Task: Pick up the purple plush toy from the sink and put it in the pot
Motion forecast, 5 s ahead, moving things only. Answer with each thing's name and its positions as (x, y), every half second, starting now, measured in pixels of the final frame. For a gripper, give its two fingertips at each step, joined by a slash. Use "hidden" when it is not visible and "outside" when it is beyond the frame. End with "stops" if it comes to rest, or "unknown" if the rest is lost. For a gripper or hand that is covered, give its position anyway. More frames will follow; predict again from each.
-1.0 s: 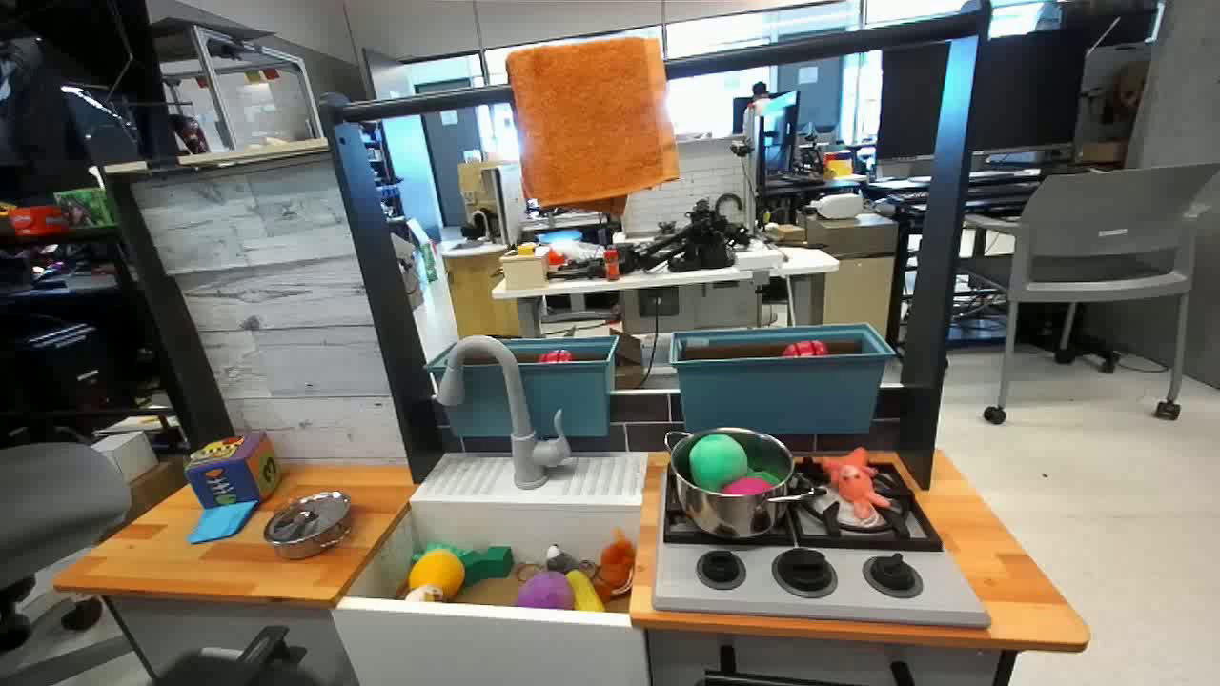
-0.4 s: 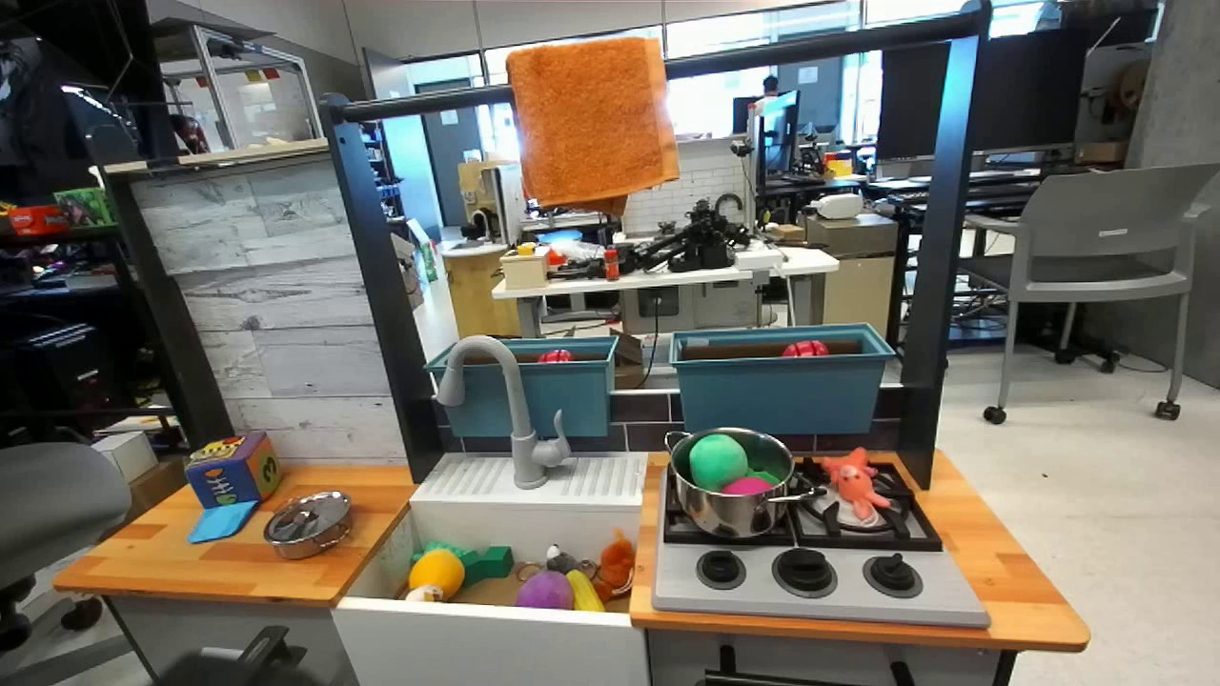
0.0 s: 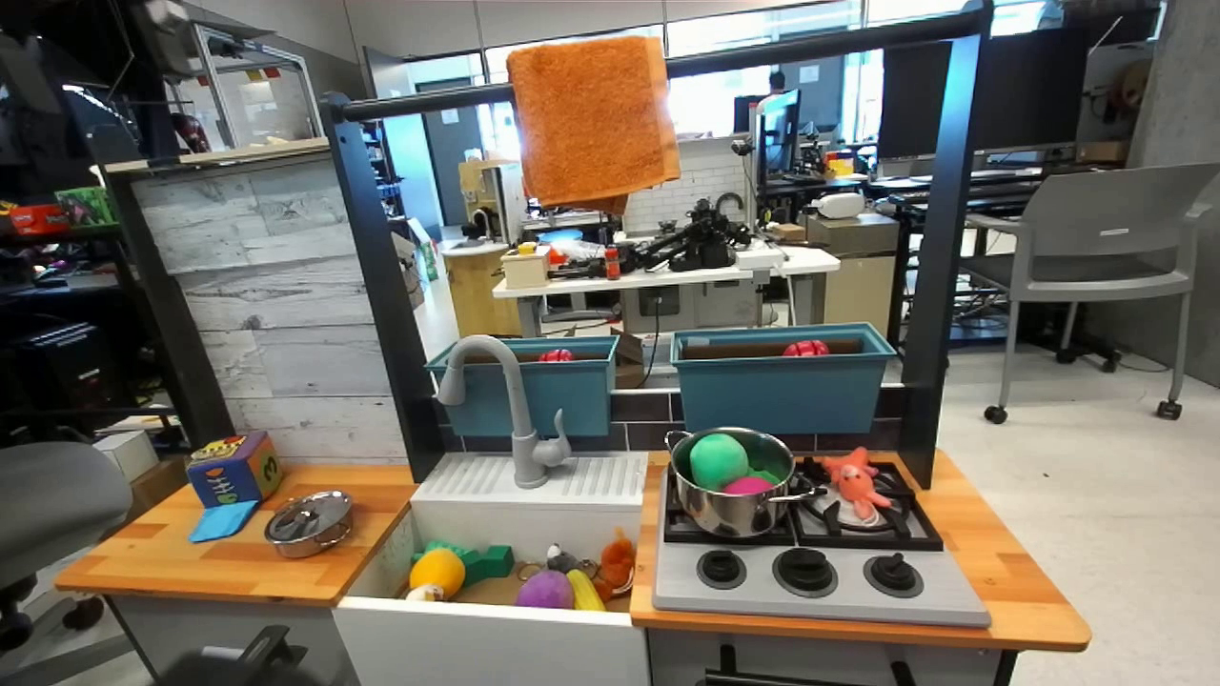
gripper: (177, 74)/(50, 110) (409, 193)/(298, 214) (427, 359)/(329, 365) (478, 436)/(398, 429) (501, 466)/(431, 456) (531, 515)/(467, 499) (547, 585)/(482, 562) (582, 613)/(520, 587) (555, 593)/(496, 570) (546, 586)/(488, 565) (569, 591)/(512, 572)

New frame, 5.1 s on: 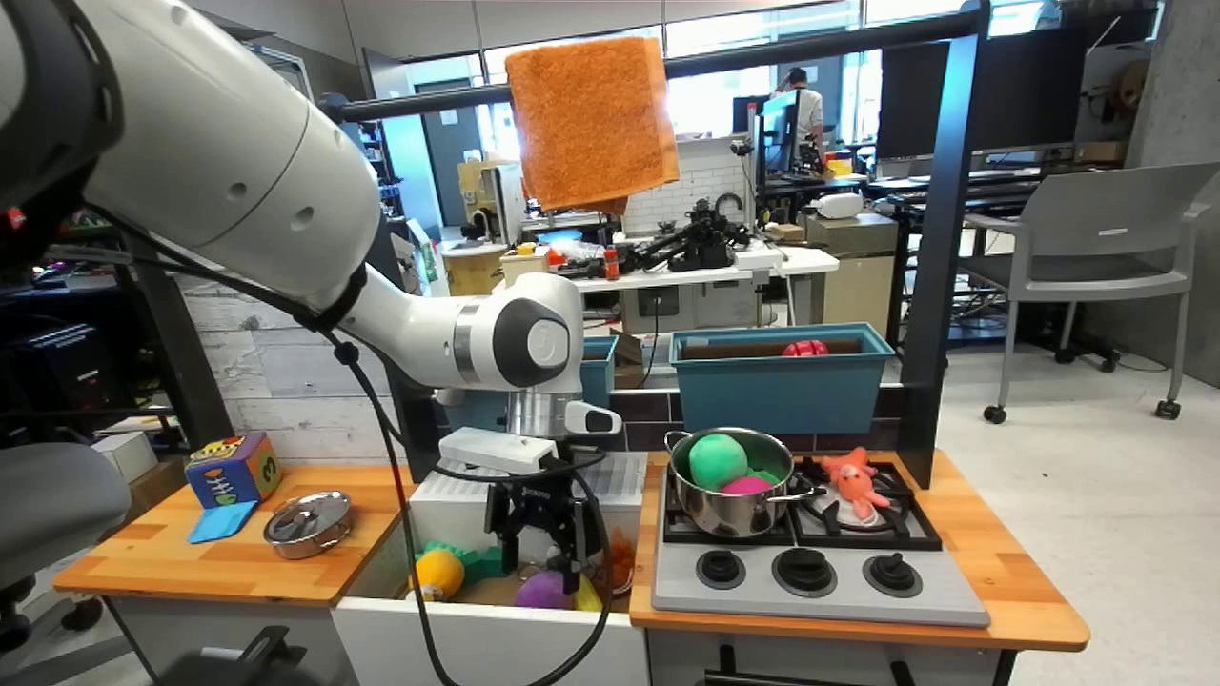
purple plush toy: (545, 596) (545, 596) (546, 598) (547, 600) (544, 584) (572, 558) (606, 531) (628, 514) (648, 497) (724, 440) (760, 420)
gripper: (571, 593)/(513, 575) (556, 600)/(507, 581) (568, 603)/(525, 582) (563, 605)/(535, 589) (546, 585)/(539, 581) (554, 492)/(548, 490) (595, 521)/(589, 520) (671, 479)/(665, 478) (651, 486)/(643, 485) (730, 419)/(723, 419) (753, 414)/(746, 414)

